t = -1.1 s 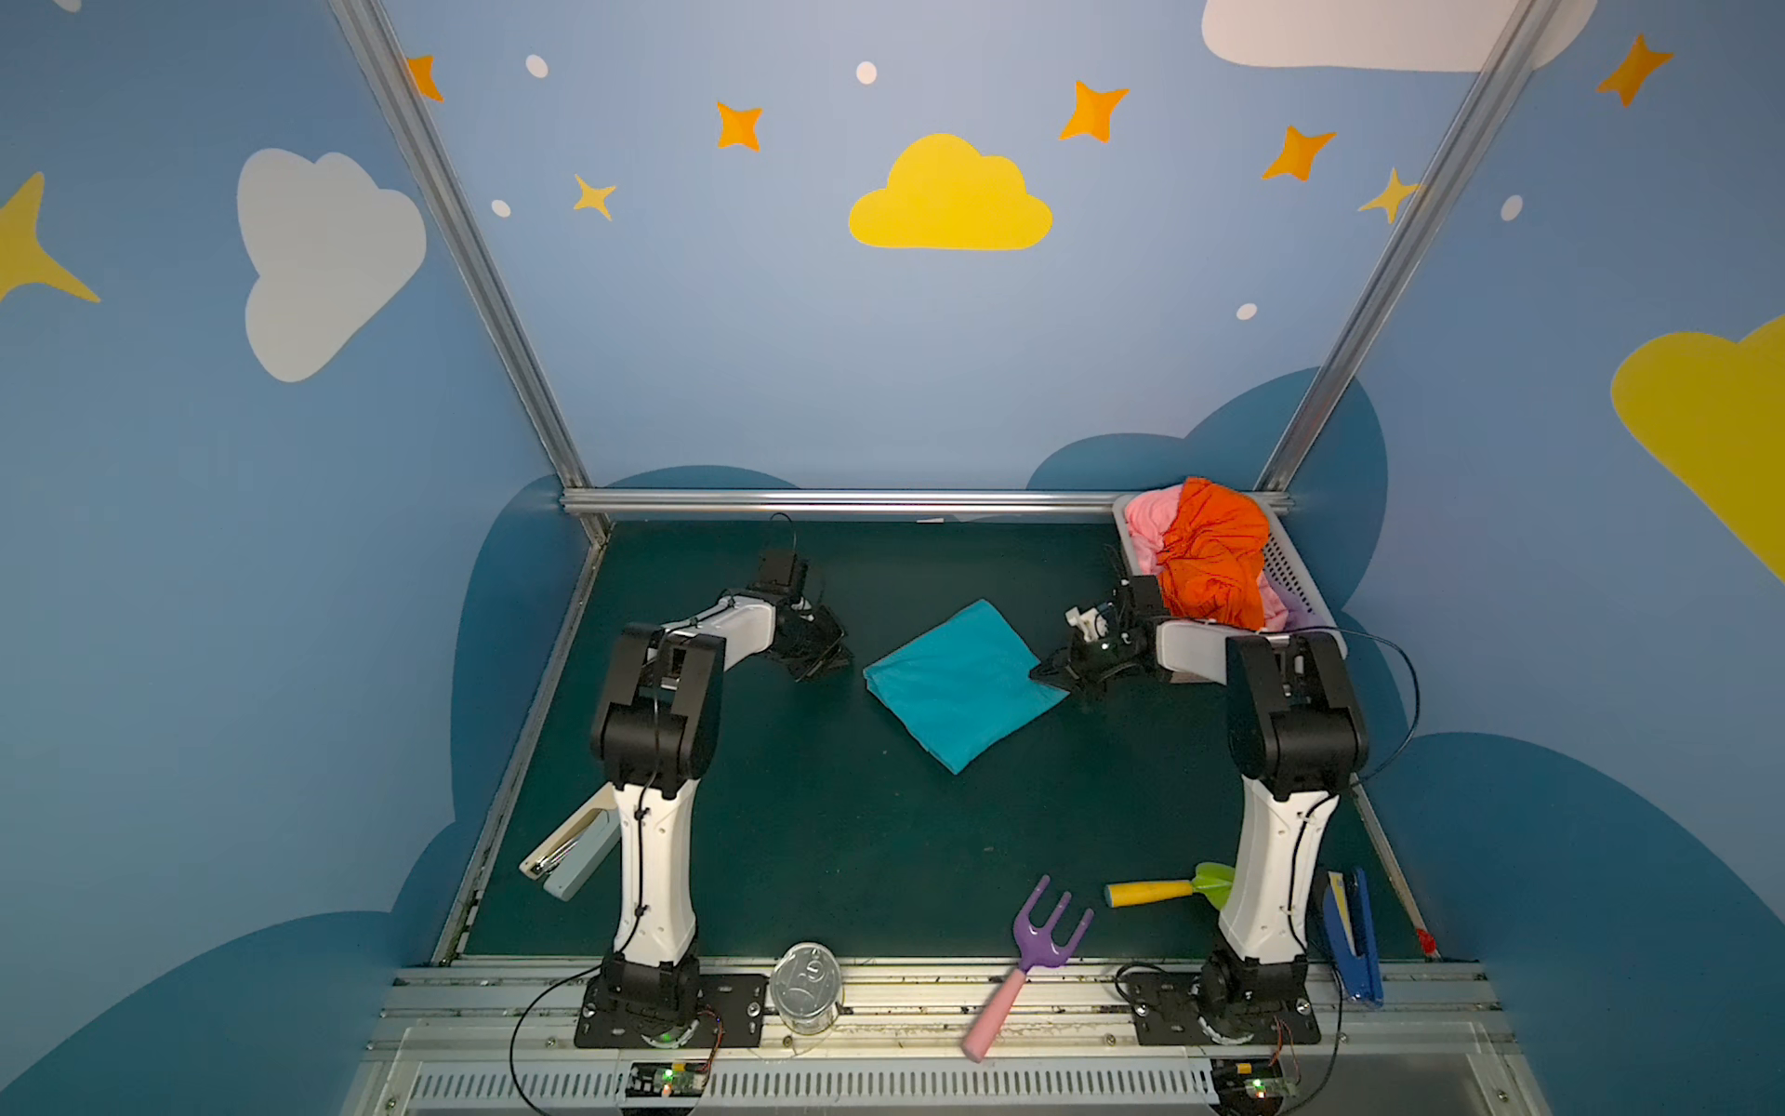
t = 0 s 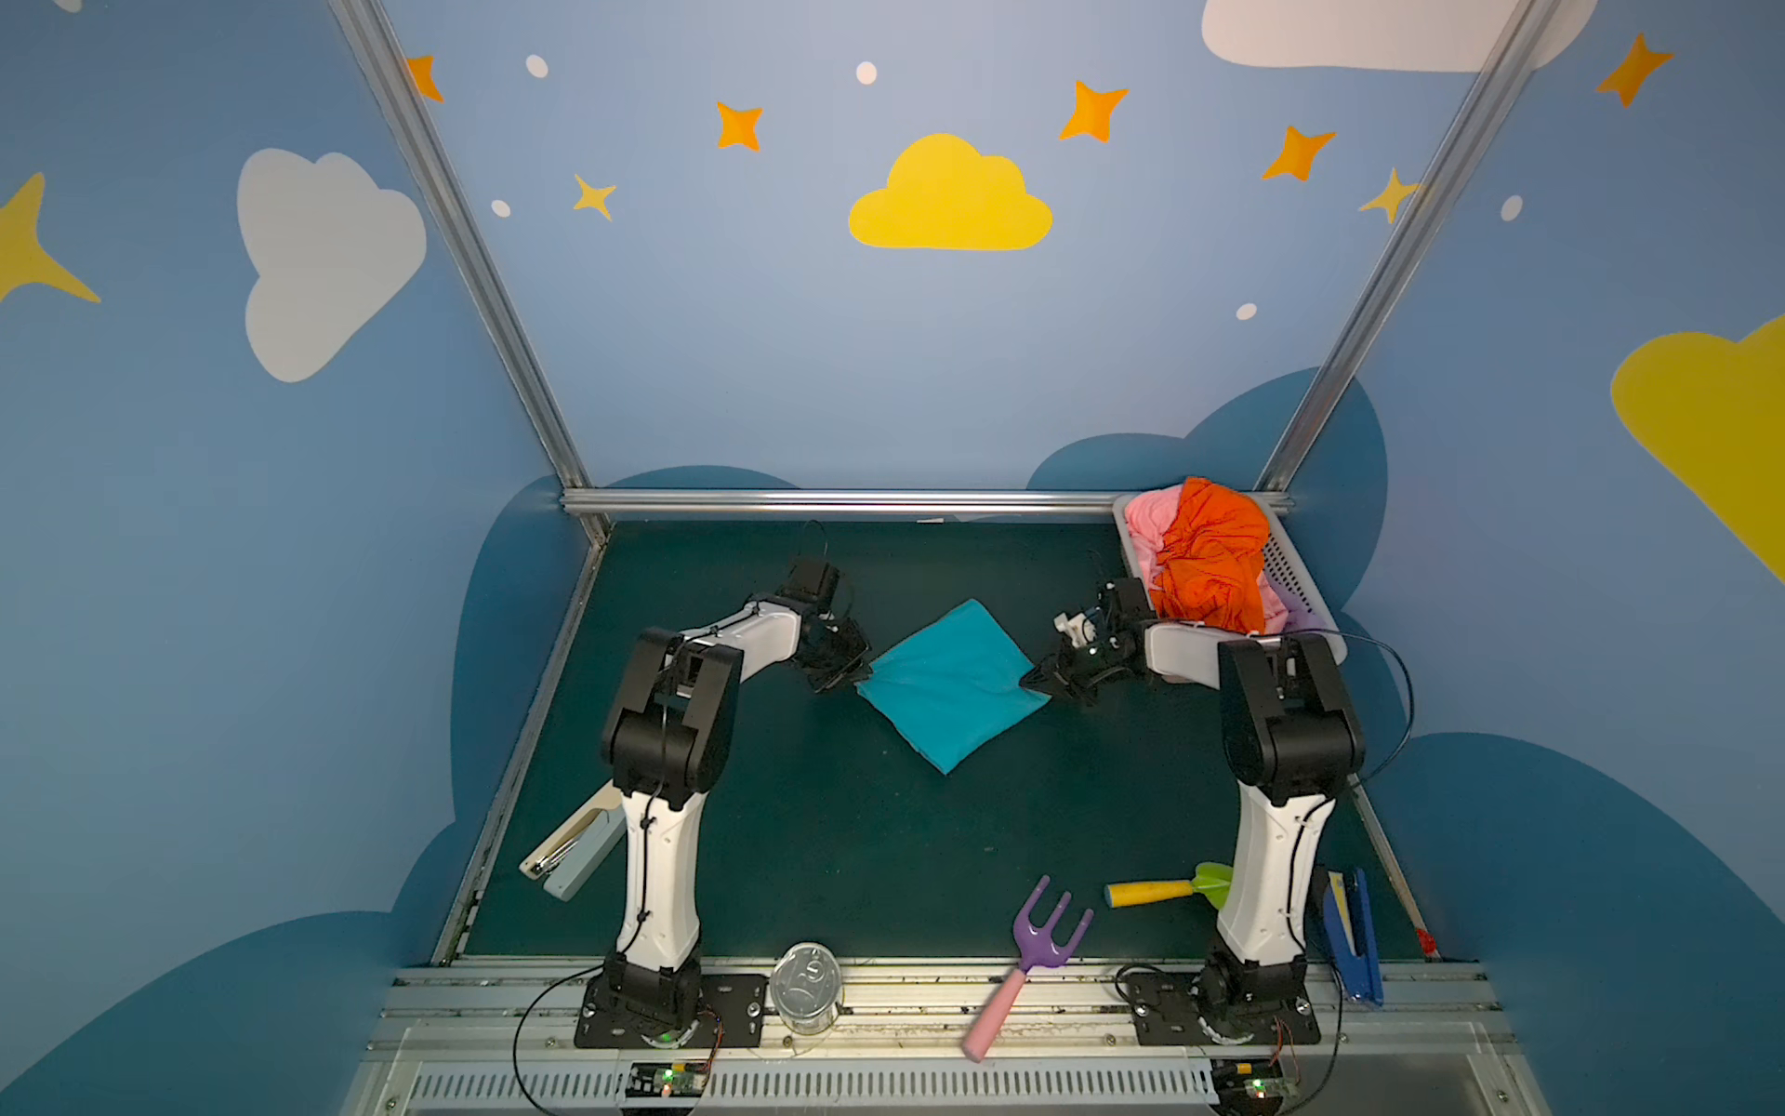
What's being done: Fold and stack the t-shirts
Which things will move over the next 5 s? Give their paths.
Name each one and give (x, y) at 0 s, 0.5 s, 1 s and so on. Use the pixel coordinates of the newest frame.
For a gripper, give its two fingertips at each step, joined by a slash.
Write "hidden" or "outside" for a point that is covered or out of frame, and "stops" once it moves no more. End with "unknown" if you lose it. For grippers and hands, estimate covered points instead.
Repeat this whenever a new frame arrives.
folded teal t-shirt: (954, 684) (940, 695) (940, 695) (931, 690) (868, 656) (799, 643) (740, 644) (733, 640) (726, 636) (701, 629) (697, 628)
left gripper: (859, 684)/(870, 670) (842, 706)/(856, 686) (879, 748)/(895, 731) (888, 731)/(908, 712) (816, 689)/(833, 672) (746, 672)/(763, 654) (698, 674)/(716, 655) (729, 681)/(751, 663) (759, 689)/(787, 672) (760, 698)/(788, 684) (728, 691)/(754, 673)
right gripper: (1021, 681)/(1049, 695) (1026, 684)/(1054, 700) (1057, 670)/(1082, 689) (1065, 687)/(1090, 704) (1059, 690)/(1084, 707) (1043, 684)/(1069, 699) (1024, 672)/(1052, 686) stops

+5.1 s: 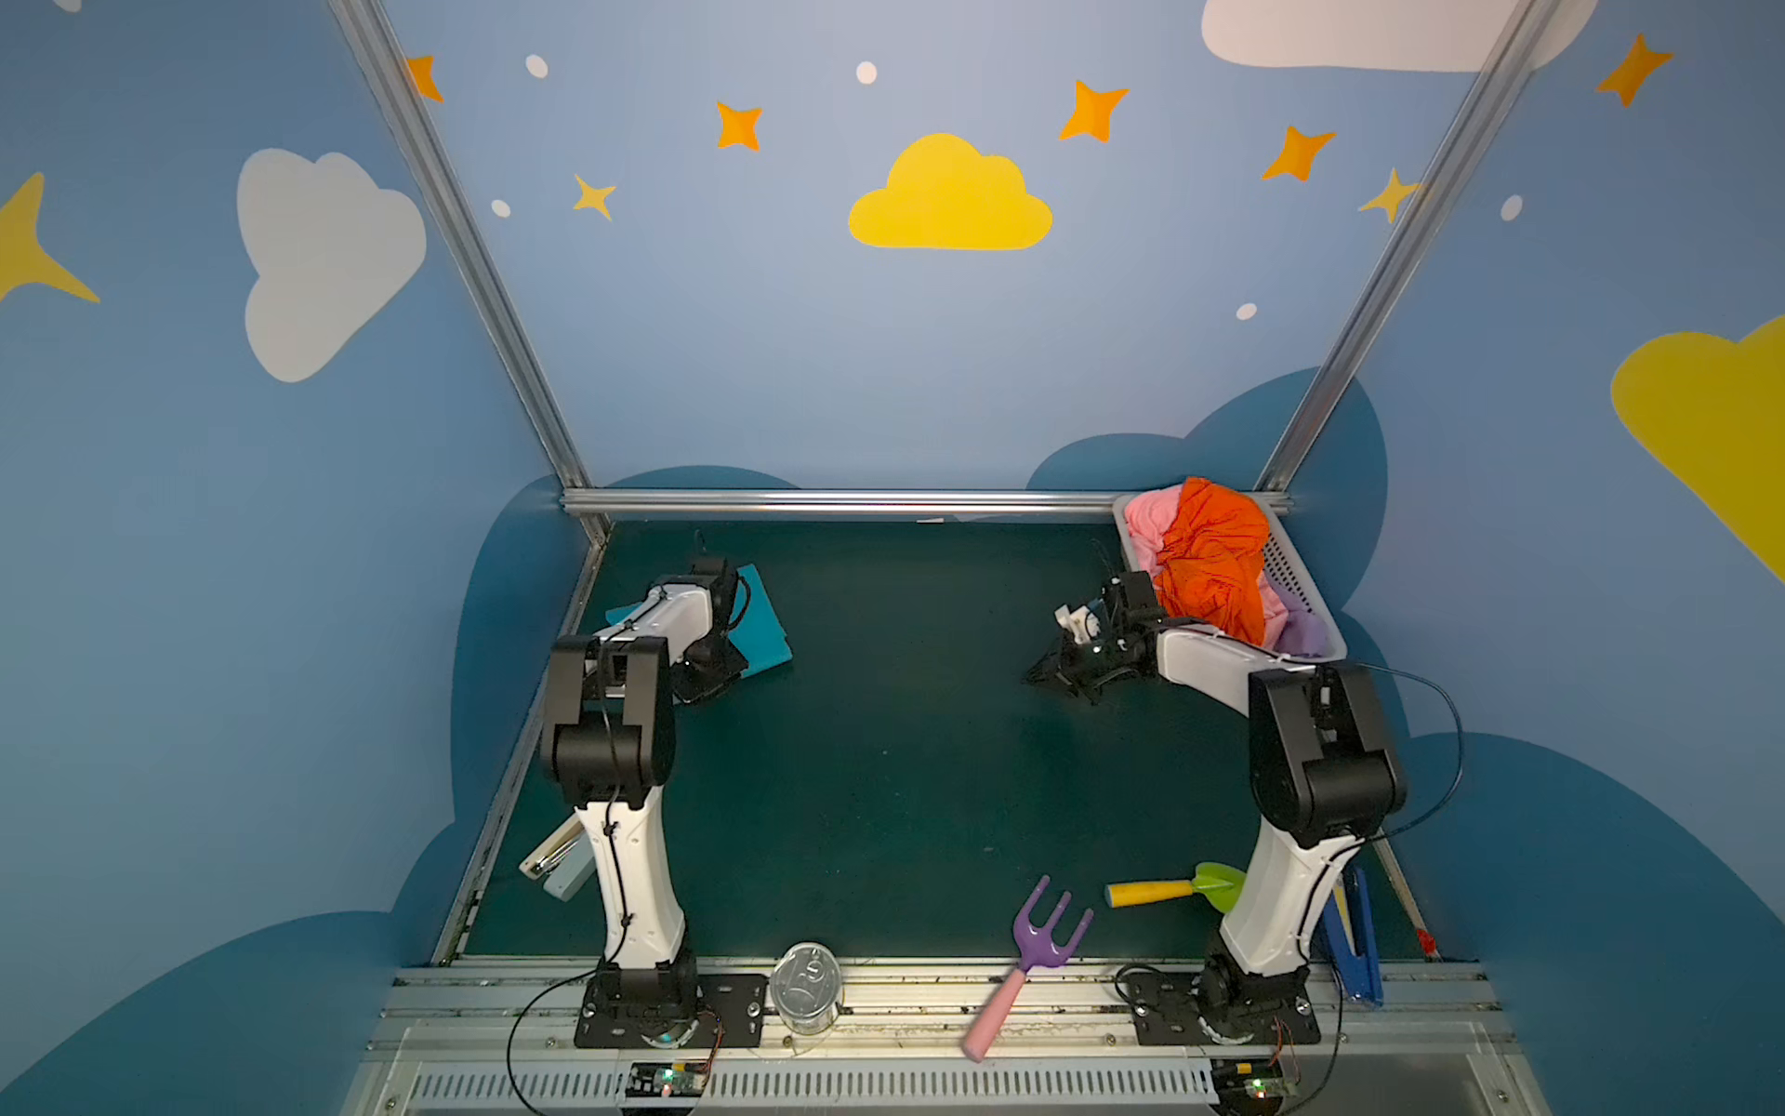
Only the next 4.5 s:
folded teal t-shirt: (697, 628) (690, 611) (682, 594) (675, 578) stops
left gripper: (720, 689)/(745, 670) (695, 679)/(721, 658) (671, 669)/(698, 645) (647, 658)/(675, 633) (633, 675)/(680, 706) (683, 700)/(711, 731) (703, 675)/(728, 703) (717, 684)/(740, 711) stops
right gripper: (1026, 675)/(1054, 692) (1032, 671)/(1059, 688) (1038, 668)/(1064, 684) (1043, 664)/(1068, 681) (1149, 664)/(1146, 706) (1146, 709)/(1135, 751) (1124, 686)/(1118, 731) (1122, 671)/(1117, 715) (1147, 654)/(1136, 695) (1149, 648)/(1142, 683)

